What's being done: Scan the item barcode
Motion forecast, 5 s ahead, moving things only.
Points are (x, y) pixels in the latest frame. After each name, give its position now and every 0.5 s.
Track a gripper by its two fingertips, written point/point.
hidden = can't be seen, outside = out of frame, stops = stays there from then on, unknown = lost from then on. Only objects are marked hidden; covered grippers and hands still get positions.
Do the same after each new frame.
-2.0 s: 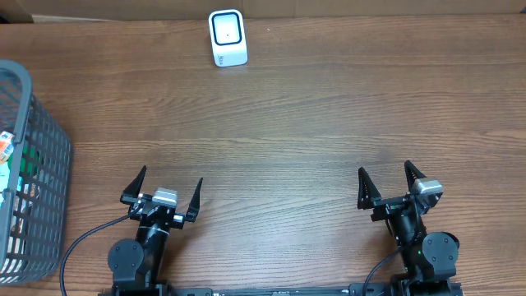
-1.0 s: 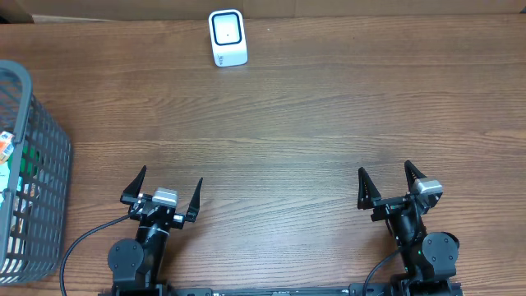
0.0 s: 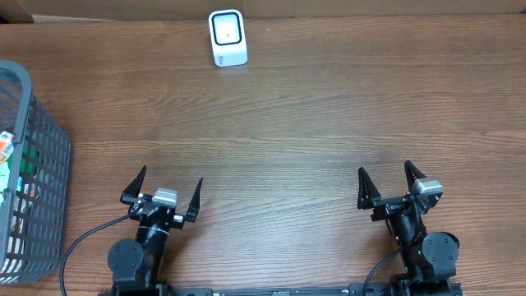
robot's left gripper: (147, 168)/(192, 179) (147, 168)/(192, 179) (147, 168)/(192, 179) (147, 168)/(192, 179) (147, 168)/(192, 179) (145, 162)/(191, 174) (151, 132)/(196, 145) (159, 123)/(201, 135) (81, 101)/(136, 89) outside outside

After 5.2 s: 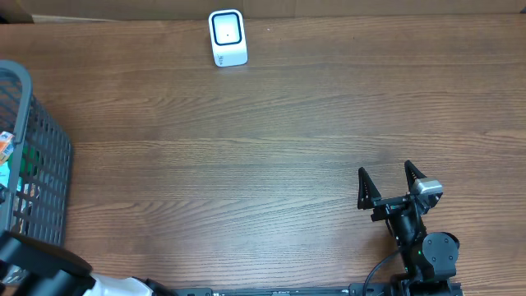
beige and brown snack pouch: (15, 202) (15, 202) (15, 202) (14, 201) (9, 187) (3, 171) (2, 158) (144, 95) (216, 120) (270, 138) (284, 139)
green-lidded jar: (26, 161) (26, 161) (26, 161) (26, 161) (29, 156) (32, 149) (34, 148) hidden (34, 148) stops
robot's left gripper: outside outside/(6, 213) outside/(18, 217) outside/(10, 217) (8, 219)/(9, 218) outside outside (159, 89)/(160, 88) (242, 122)/(243, 122) (273, 129)/(273, 129) (247, 118)/(287, 108)

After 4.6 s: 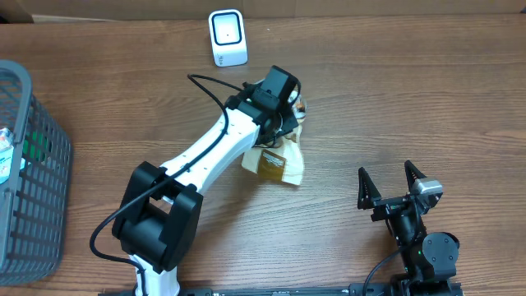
green-lidded jar: (34, 148) (34, 148) hidden (34, 148) (34, 148) (33, 150) (25, 149) (15, 147) (5, 145) (72, 131) (159, 113)
robot's left gripper: (276, 128)/(285, 123) (239, 103)/(280, 96) (73, 71)/(118, 44) outside outside outside/(25, 130) (9, 164)/(38, 138) (25, 165)/(40, 152) (3, 159)/(19, 144) outside (110, 70)/(133, 63)

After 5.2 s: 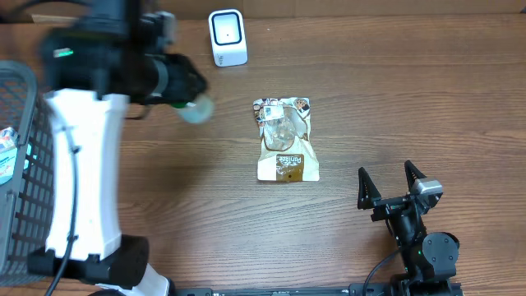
green-lidded jar: (193, 106) (242, 140) (240, 144) (237, 147) stops
robot's left gripper: (179, 90)/(201, 88) (231, 129)/(249, 129) (227, 146)/(244, 146) (217, 131)/(246, 131) (86, 76)/(129, 61) outside outside outside outside outside outside

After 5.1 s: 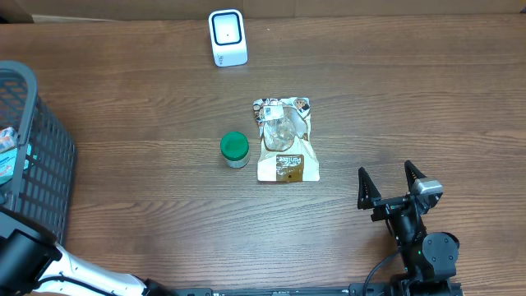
green-lidded jar: (235, 150) (235, 150) (235, 150) (235, 150) (249, 148) stops
small teal tissue pack: hidden hidden (67, 92) (192, 142) (217, 154) stops
robot's left gripper: outside outside (67, 98)/(67, 97) (190, 141)/(190, 141) (206, 155)/(225, 151) (202, 126)/(232, 122) (20, 92)/(70, 61) outside outside/(11, 148) outside/(16, 153) (20, 170)/(27, 165)

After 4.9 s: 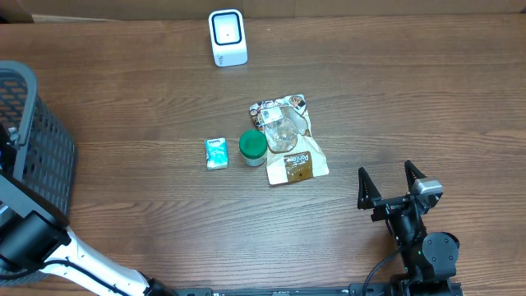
robot's left gripper: (23, 167)/(24, 167) (1, 166)/(26, 150) (16, 159)/(17, 159) (30, 174)/(30, 174) outside/(8, 152) outside/(8, 145) (0, 153)/(1, 152) (5, 155)/(5, 155) outside outside/(4, 141) (10, 167)/(28, 152)

